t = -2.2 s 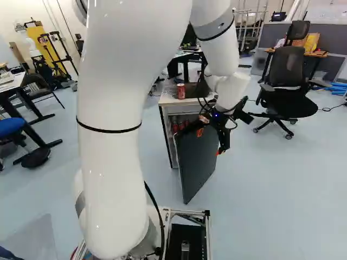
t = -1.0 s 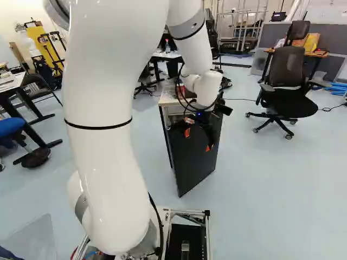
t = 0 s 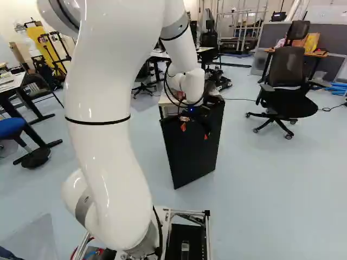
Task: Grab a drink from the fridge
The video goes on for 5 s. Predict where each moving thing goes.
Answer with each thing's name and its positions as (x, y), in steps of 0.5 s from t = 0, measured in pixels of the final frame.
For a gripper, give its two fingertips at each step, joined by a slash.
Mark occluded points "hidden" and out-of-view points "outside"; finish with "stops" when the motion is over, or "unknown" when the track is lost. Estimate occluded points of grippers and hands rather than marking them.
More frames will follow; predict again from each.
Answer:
black fridge door: (192, 145) (192, 142) (191, 140) (191, 139) (191, 138) stops
robot gripper: (183, 131)/(205, 139) (182, 127)/(204, 133) (180, 124)/(202, 128) (177, 121)/(200, 124) (175, 118)/(197, 118) (172, 115)/(195, 115) (172, 114)/(194, 114) (172, 113)/(194, 113) (171, 112)/(194, 112) (170, 113)/(192, 114) (168, 110)/(190, 109)

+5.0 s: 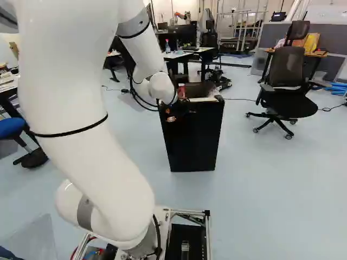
robot gripper: (168, 110)/(190, 109) (167, 101)/(189, 101) (166, 93)/(188, 93) (166, 89)/(188, 89) (168, 88)/(190, 89) (171, 89)/(192, 90) (175, 90)/(190, 90) (177, 89)/(187, 89) (177, 86)/(186, 86) stops

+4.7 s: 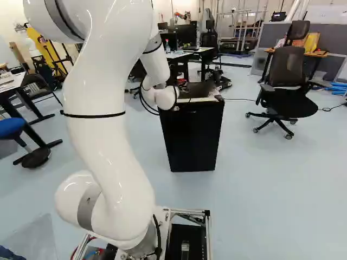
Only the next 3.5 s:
red soda can: (181, 85) (178, 86) (174, 89) (168, 97) (164, 107) (160, 114) (159, 117) (159, 118)
robot gripper: (176, 84)/(185, 84) (173, 86)/(183, 86) (169, 88)/(179, 88) (163, 96)/(174, 96) (158, 105)/(170, 105) (154, 112)/(167, 112) (153, 115)/(166, 115) (153, 115)/(166, 115)

